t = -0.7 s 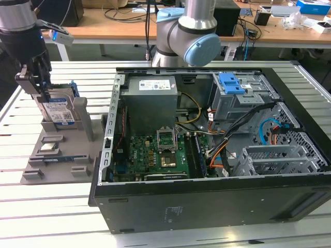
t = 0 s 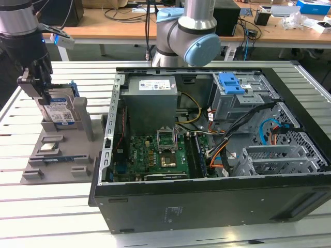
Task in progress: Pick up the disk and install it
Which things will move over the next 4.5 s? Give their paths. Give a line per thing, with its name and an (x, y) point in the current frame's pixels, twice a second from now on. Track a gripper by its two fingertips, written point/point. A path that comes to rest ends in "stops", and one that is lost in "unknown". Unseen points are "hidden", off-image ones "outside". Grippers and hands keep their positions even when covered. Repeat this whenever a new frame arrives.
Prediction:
hard disk with blue caddy: (59, 105) (59, 105) (59, 105) (59, 104) (59, 104) (59, 104) (58, 103) (56, 97) (53, 91) (50, 84)
gripper: (49, 92)/(44, 103) (49, 92)/(44, 103) (48, 94)/(45, 102) (48, 95)/(45, 101) (48, 95)/(45, 101) (48, 95)/(45, 101) (47, 93)/(44, 100) (45, 87)/(42, 94) (41, 79)/(38, 85) (37, 71)/(34, 77)

